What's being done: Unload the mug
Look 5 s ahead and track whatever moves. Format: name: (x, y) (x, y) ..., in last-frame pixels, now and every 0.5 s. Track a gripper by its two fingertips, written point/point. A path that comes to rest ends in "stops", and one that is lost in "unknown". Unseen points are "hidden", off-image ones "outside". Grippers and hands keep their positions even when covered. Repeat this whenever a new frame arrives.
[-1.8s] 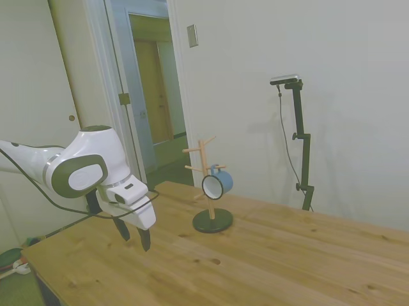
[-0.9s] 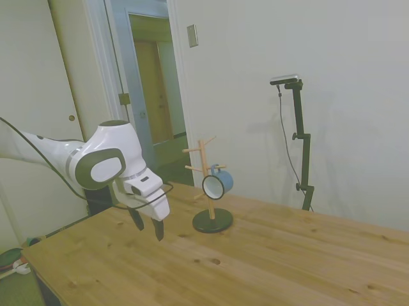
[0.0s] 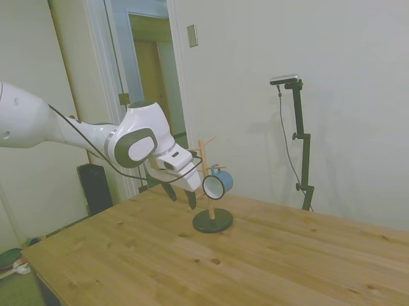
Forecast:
gripper: (192, 209)/(175, 201) (209, 202)/(191, 198) (212, 202)/(194, 198) (220, 196)/(200, 193) (228, 186)/(208, 184) (233, 182)/(212, 182) (237, 180)/(216, 181) (239, 181)/(218, 182) (237, 181)/(218, 182) (231, 181)/(224, 182) (228, 183)/(228, 183)

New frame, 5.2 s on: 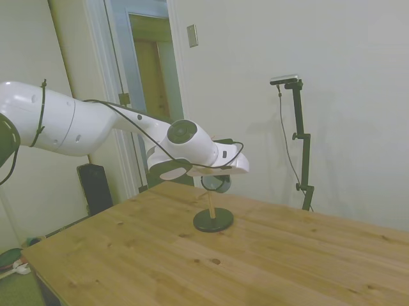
blue enamel mug: (216, 179) (219, 177) (229, 171) (237, 178) (216, 193) (188, 206) (162, 220) (155, 226) (163, 233) (171, 237) (171, 237)
gripper: (228, 181)/(228, 181) (231, 176)/(231, 176) (241, 170)/(241, 170) (250, 175)/(250, 175) (231, 192)/(231, 192) (202, 202)/(202, 202) (176, 218)/(176, 218) (169, 226)/(169, 226) (176, 234)/(176, 234) (183, 238)/(183, 238) (184, 237)/(184, 237)

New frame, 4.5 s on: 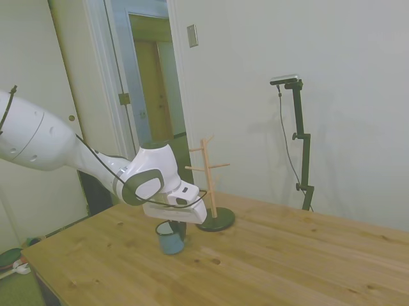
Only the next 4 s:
gripper: (183, 238)/(183, 238) (184, 237)/(184, 237) (188, 238)/(181, 238) (192, 239)/(177, 237) (196, 239)/(174, 236) (185, 226)/(163, 225) (176, 222)/(151, 220) (177, 221)/(154, 220) (164, 221)/(141, 219)

